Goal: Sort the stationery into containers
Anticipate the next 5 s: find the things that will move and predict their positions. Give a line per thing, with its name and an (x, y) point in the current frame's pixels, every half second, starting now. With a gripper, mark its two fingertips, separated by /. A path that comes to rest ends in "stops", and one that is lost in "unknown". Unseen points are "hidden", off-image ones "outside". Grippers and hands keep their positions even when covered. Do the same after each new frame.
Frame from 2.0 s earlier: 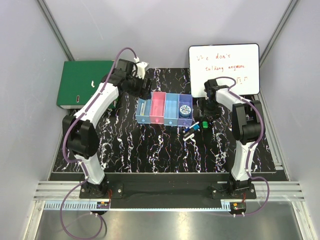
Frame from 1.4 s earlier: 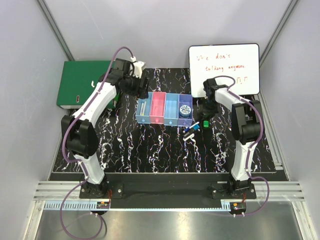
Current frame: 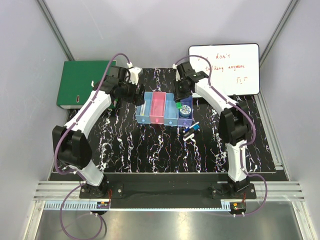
green-capped black highlighter: (178, 101) (171, 104) (170, 107) (170, 111) stops
robot's left gripper: (131, 97)/(144, 102) (130, 97)/(142, 102) (129, 96)/(142, 102) (128, 96)/(141, 102) (128, 96)/(141, 102) (128, 96)/(141, 102) (128, 104)/(140, 112) (132, 105)/(143, 114) (131, 104)/(142, 114) (130, 103)/(141, 114) (128, 101)/(140, 112)
robot's right gripper: (177, 99)/(178, 99) (170, 102)/(171, 102) (170, 105)/(171, 105) (170, 111)/(171, 111) (166, 112)/(172, 110) (167, 105)/(174, 103) (184, 113)/(192, 106) (202, 127)/(206, 118) (199, 132)/(200, 123) (198, 138)/(197, 129) (194, 138)/(194, 135)

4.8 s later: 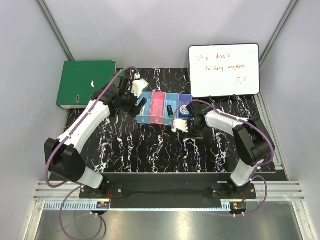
black-capped white marker: (191, 137) (190, 138) (183, 131) (157, 105) (157, 99) (157, 103) (156, 107) stops
robot's left gripper: (129, 102)/(140, 113) (128, 100)/(139, 111) (126, 99)/(138, 110) (117, 100)/(131, 109) (114, 100)/(128, 109) (114, 100)/(128, 109) (114, 100)/(128, 109) (116, 99)/(129, 109) (119, 102)/(132, 114) stops
robot's right gripper: (195, 139)/(195, 132) (194, 141)/(194, 141) (187, 128)/(187, 128) (159, 106)/(159, 106) (158, 102)/(158, 102) (158, 106)/(158, 106) (156, 106)/(160, 105) (174, 101)/(178, 95) (201, 137)/(202, 127) (196, 138)/(196, 128) (195, 137)/(195, 127)

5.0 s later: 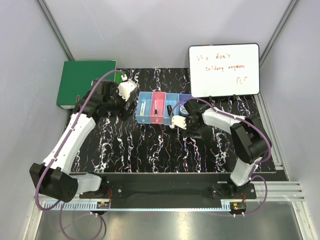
blue-capped black highlighter: (189, 131) (189, 131) (185, 131) (177, 123) (164, 100) (170, 104) (170, 107) (170, 106) (171, 106) (172, 107) (174, 108)
robot's right gripper: (195, 137)/(195, 127) (194, 136)/(194, 131) (192, 140)/(192, 137) (184, 128)/(184, 125) (165, 106)/(168, 104) (169, 107)/(172, 107) (167, 113)/(170, 113) (168, 111)/(172, 112) (170, 111)/(173, 111) (166, 108)/(174, 108) (181, 107)/(188, 97)

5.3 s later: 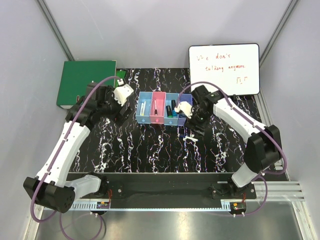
blue-capped white marker: (189, 137) (189, 137) (189, 137) (189, 137) (185, 138) (168, 144) (162, 144) (158, 143) stops
robot's left gripper: (115, 103)/(128, 117) (113, 100)/(126, 114) (113, 100)/(126, 115) (113, 100)/(126, 115) (113, 101)/(125, 116) (108, 102)/(122, 117) (105, 107)/(118, 121) (126, 124)/(132, 140) (142, 131)/(148, 144) (148, 135)/(153, 146) (152, 142)/(152, 143)
robot's right gripper: (197, 136)/(200, 126) (191, 143)/(192, 133) (185, 142)/(186, 132) (182, 141)/(183, 131) (178, 137)/(178, 135) (159, 147)/(159, 145) (161, 147)/(160, 137) (181, 131)/(184, 115) (192, 110)/(197, 95) (198, 99)/(205, 83) (199, 91)/(208, 76)

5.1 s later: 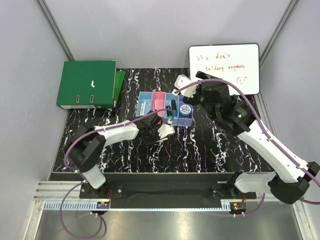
blue-capped black highlighter: (174, 108) (174, 108) (174, 108) (174, 108) (174, 108) (174, 108) (174, 108) (174, 108) (173, 115) (173, 118) (174, 117)
blue-capped white marker: (158, 142) (162, 123) hidden hidden (160, 108) (160, 108) (160, 109) (160, 109) (160, 112) stops
round blue-and-white tub: (185, 110) (185, 110) (185, 110) (185, 110) (185, 110) (185, 110) (185, 110) (185, 110) (183, 118) stops
robot's left gripper: (153, 143)/(153, 143) (156, 127)/(156, 128) (157, 113)/(158, 113) (156, 108)/(156, 108) (151, 104)/(166, 109) (150, 95)/(165, 102) (150, 99)/(153, 100) (149, 100)/(157, 104) (153, 104)/(153, 104) (154, 105)/(154, 105) (153, 107)/(153, 107)
robot's right gripper: (200, 90)/(209, 75) (212, 87)/(223, 73) (214, 88)/(224, 74) (214, 89)/(224, 75) (212, 91)/(223, 75) stops

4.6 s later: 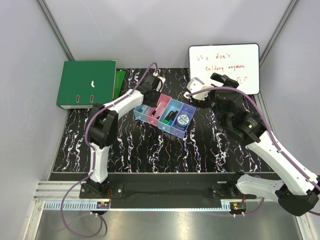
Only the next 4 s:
green-capped black highlighter: (168, 117) (169, 117) (172, 120) (178, 124) (176, 129) stops
black-capped white marker: (156, 109) (155, 111) (157, 116) (162, 120) (161, 125) stops
blue-capped black highlighter: (173, 118) (175, 117) (178, 119) (184, 124) (183, 128) stops
blue-capped white marker: (161, 113) (161, 114) (164, 118) (169, 122) (167, 127) stops
four-compartment pastel organizer: (165, 113) (165, 114) (167, 117) (173, 121) (172, 126) stops
round blue-and-white tub: (182, 121) (185, 119) (189, 119) (195, 124) (194, 129) stops
light blue and white pen: (143, 106) (143, 110) (144, 116) (149, 119) (147, 125) stops
pale yellow and white pen: (146, 107) (145, 111) (147, 117) (152, 120) (150, 126) stops
robot's left gripper: (154, 105)/(154, 105) (153, 108)/(153, 108) (154, 114)/(154, 114) (161, 117)/(161, 117) (159, 123)/(159, 123) (157, 125)/(160, 124) (155, 123)/(161, 123) (137, 82)/(154, 82) (89, 95)/(110, 101)
robot's right gripper: (212, 92)/(224, 75) (212, 92)/(224, 75) (211, 92)/(224, 75) (211, 92)/(223, 75) (211, 92)/(223, 75) (211, 92)/(223, 76) (211, 93)/(222, 76) (213, 96)/(227, 79) (236, 75)/(264, 62)

